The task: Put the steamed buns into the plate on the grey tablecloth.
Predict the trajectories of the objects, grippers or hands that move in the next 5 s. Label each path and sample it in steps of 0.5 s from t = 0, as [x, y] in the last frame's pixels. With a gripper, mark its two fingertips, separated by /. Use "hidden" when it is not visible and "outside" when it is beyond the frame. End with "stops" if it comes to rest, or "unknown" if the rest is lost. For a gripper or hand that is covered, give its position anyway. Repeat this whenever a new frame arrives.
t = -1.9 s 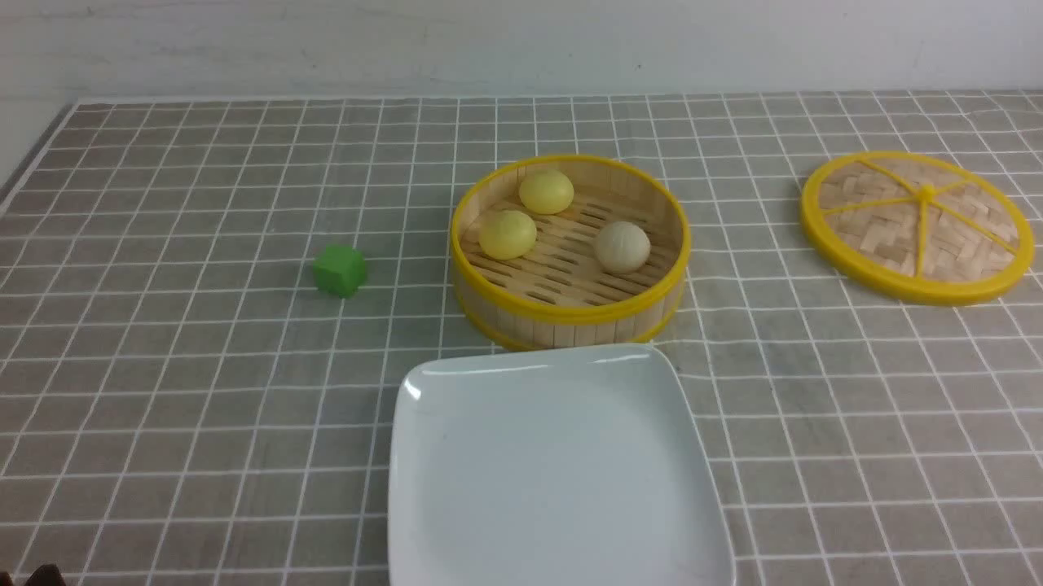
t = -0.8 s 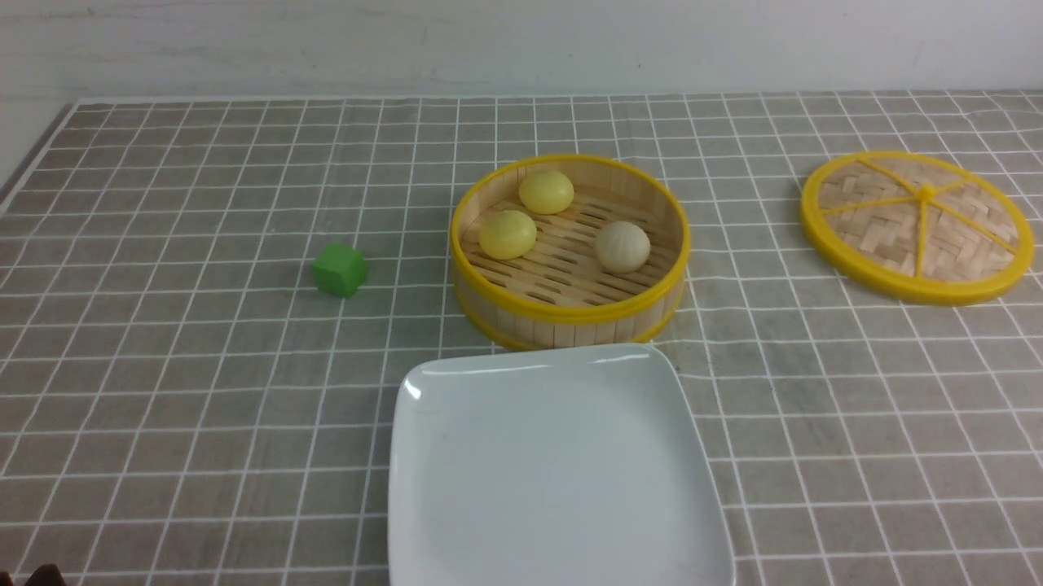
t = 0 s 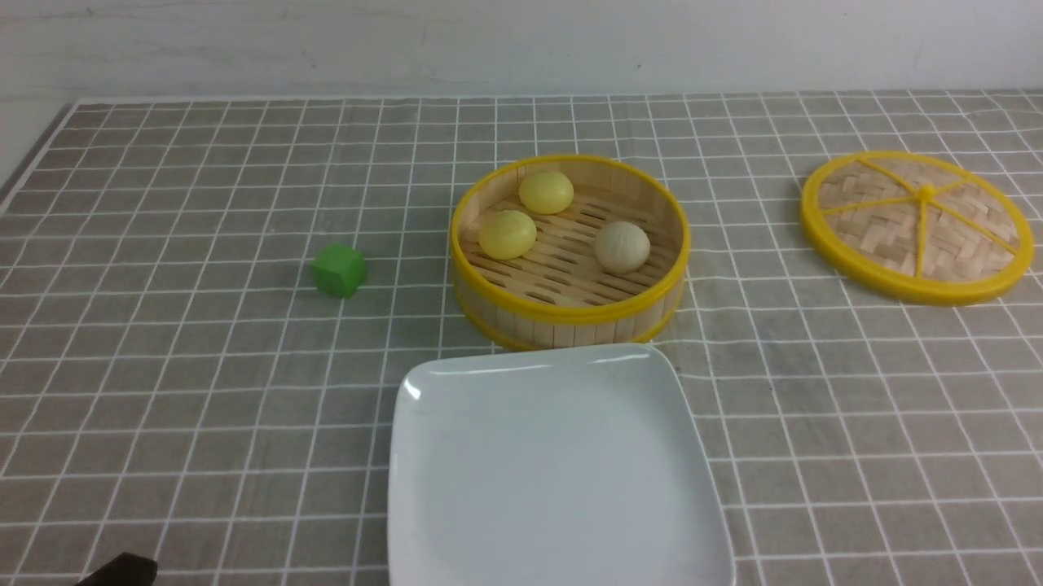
yellow steamed bun: [507, 234] [507, 234] [507, 234] [507, 234] [507, 234] [508, 234] [511, 218] [513, 198] [497, 252] [451, 418] [439, 483]
robot's left gripper: outside/[140, 571] [43, 497]/[45, 492] [171, 445]/[171, 444] [324, 233]/[360, 216] [474, 191]/[516, 186] [473, 239]/[511, 239] [498, 211]/[536, 206] [500, 239]/[516, 237] [494, 45]/[496, 45] [435, 399]/[438, 399] [440, 447]/[465, 449]

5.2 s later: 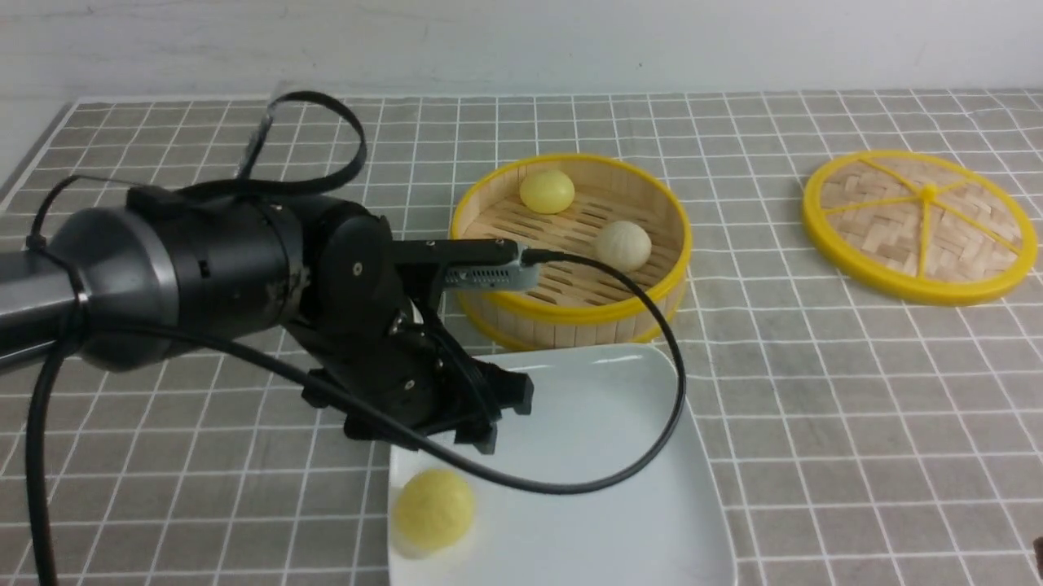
white steamed bun: [621, 247] [621, 247] [621, 247] [624, 247] [642, 209] [663, 242] [647, 420] [627, 521] stops
robot's left gripper: [426, 441]/[488, 444] [292, 333]/[294, 333] [221, 343]/[222, 343] [245, 317]/[247, 317] [245, 316]/[248, 316] [245, 316]/[248, 316] [245, 317]/[250, 316] [245, 322]/[251, 321] stops
robot's right gripper: [1041, 561]/outside [985, 503]/[987, 503] [778, 329]/[784, 329] [606, 226]/[644, 215] [626, 229]/[630, 227] [681, 79]/[686, 79] [629, 474]/[637, 468] [596, 493]/[653, 459] [567, 222]/[623, 201] [536, 202]/[584, 180] [579, 195]/[588, 190]

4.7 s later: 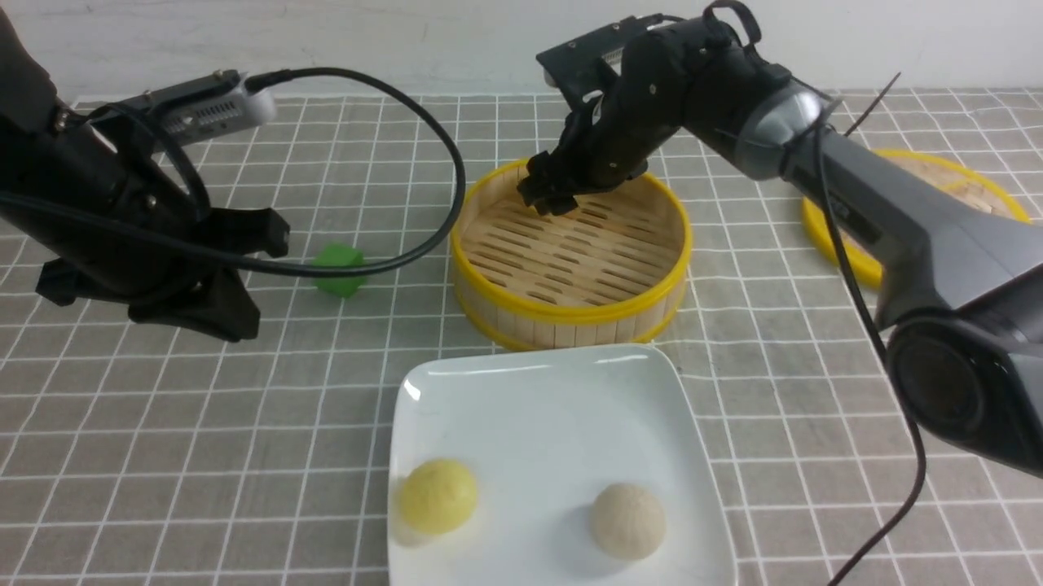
yellow steamed bun: hidden [546, 192] [546, 192] [570, 174] [595, 157] [689, 94] [737, 280] [626, 433] [650, 451] [646, 449] [642, 448]
robot's left gripper: [246, 329]/[254, 327] [246, 330]/[254, 328] [245, 332]/[254, 330] [244, 331]/[255, 329] [242, 331]/[256, 328] [241, 326]/[255, 323] [232, 329]/[247, 327] stops
robot's right gripper: [538, 203]/[584, 181] [599, 167]/[599, 167] [568, 167]/[582, 161] [541, 200]/[567, 188] [570, 190]/[572, 189] outside [746, 276]/[751, 275] [622, 432]/[632, 428] [645, 406]/[692, 382] [1032, 317]/[1032, 317] outside

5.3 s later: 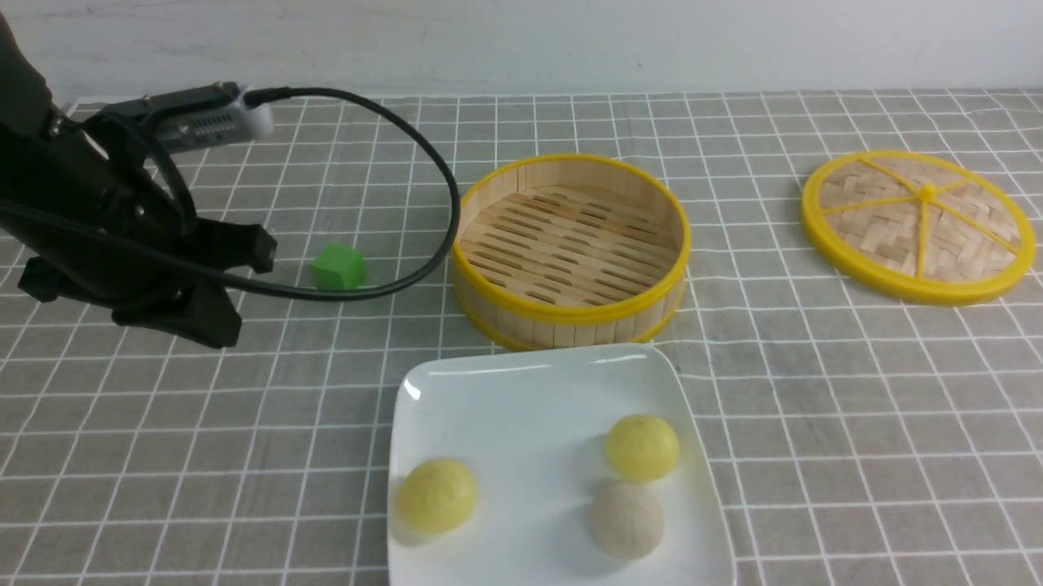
robot's left gripper: [231, 335]/[231, 335] [221, 337]/[222, 336] [217, 330]/[220, 330] [123, 285]/[127, 285] outside outside outside/[1, 358] outside outside outside outside

